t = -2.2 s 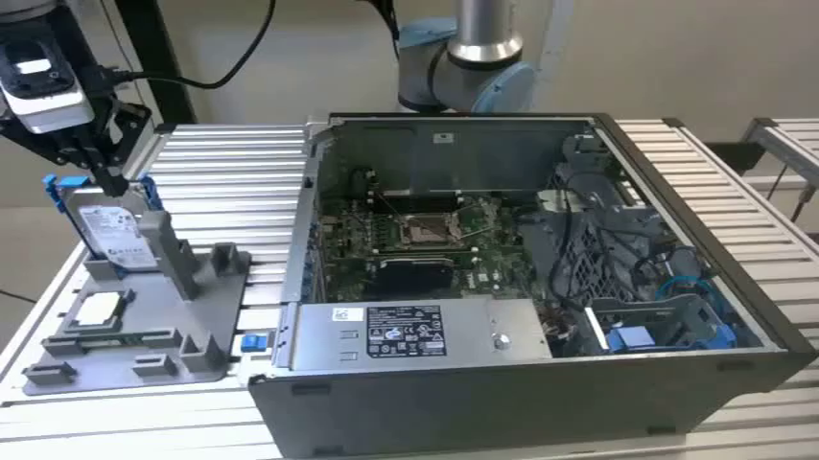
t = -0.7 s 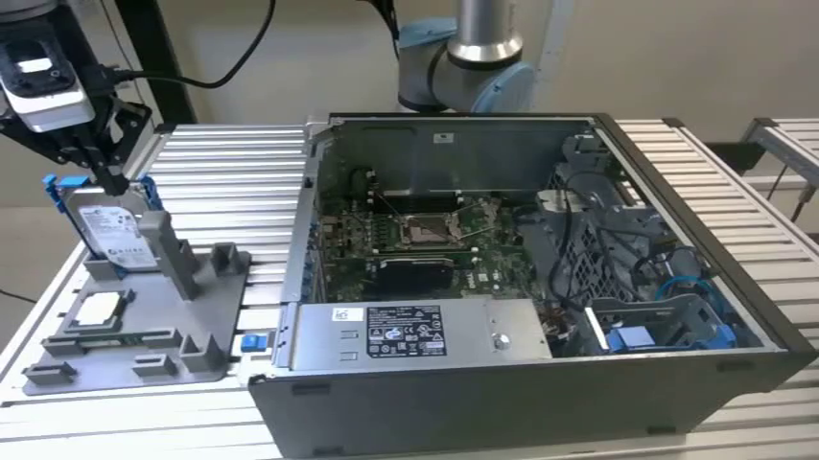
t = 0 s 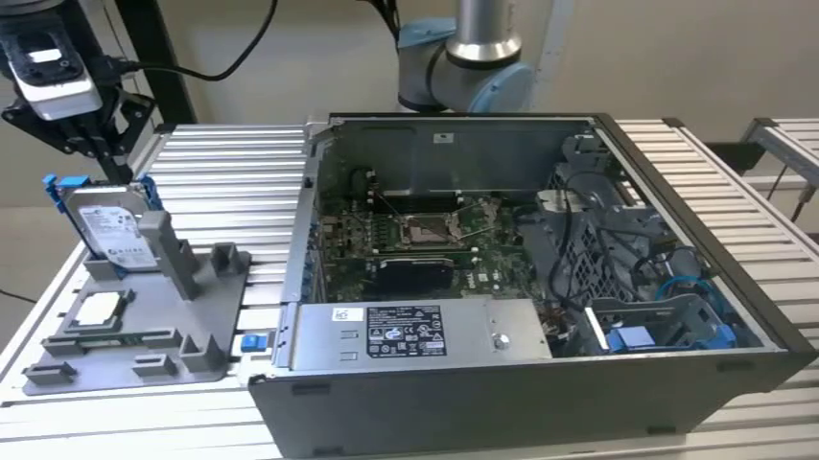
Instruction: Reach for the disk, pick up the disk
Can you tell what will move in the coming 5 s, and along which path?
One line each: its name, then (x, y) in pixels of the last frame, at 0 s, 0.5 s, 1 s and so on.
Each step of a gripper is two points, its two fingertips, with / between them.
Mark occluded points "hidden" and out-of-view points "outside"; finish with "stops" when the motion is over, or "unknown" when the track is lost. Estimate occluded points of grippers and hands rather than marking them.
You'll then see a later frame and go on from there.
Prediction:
gripper: (122, 181)/(122, 181) (121, 175)/(121, 175) (115, 170)/(115, 170) (106, 168)/(106, 168) (96, 166)/(96, 166) (85, 163)/(85, 163) (72, 161)/(72, 161) (62, 160)/(62, 160) stops

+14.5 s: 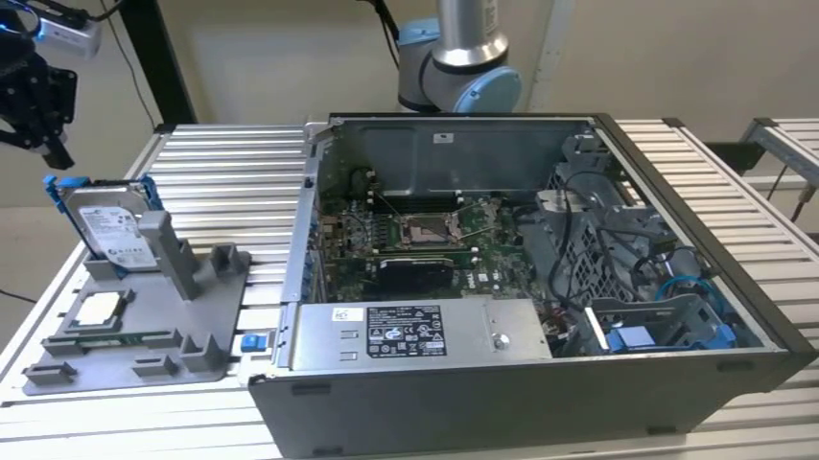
gripper: (62, 167)/(62, 167) (64, 168)/(64, 168) (85, 139)/(27, 181) (86, 140)/(27, 182) (86, 143)/(31, 186) (86, 148)/(37, 191) (87, 152)/(42, 196) (88, 156)/(47, 200) (90, 161)/(52, 206) (93, 167)/(57, 212) (96, 173)/(61, 218)

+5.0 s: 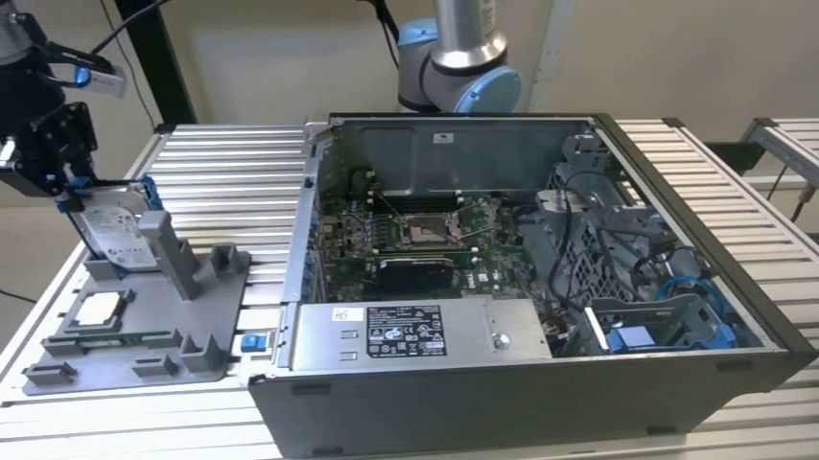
gripper: (96, 173)/(61, 218) (98, 178)/(65, 223) (101, 183)/(69, 228) (103, 188)/(73, 233) (105, 190)/(76, 235) (107, 191)/(78, 237) stops

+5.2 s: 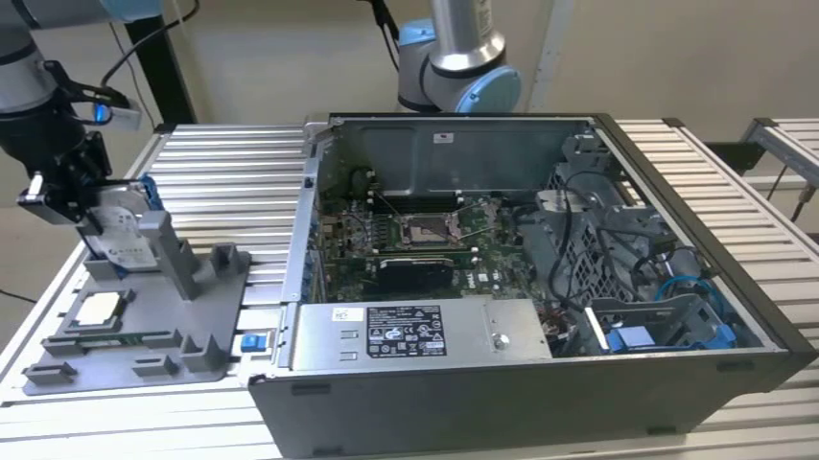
gripper: (109, 195)/(82, 241) (109, 195)/(82, 241) (101, 224)/(101, 224) stops

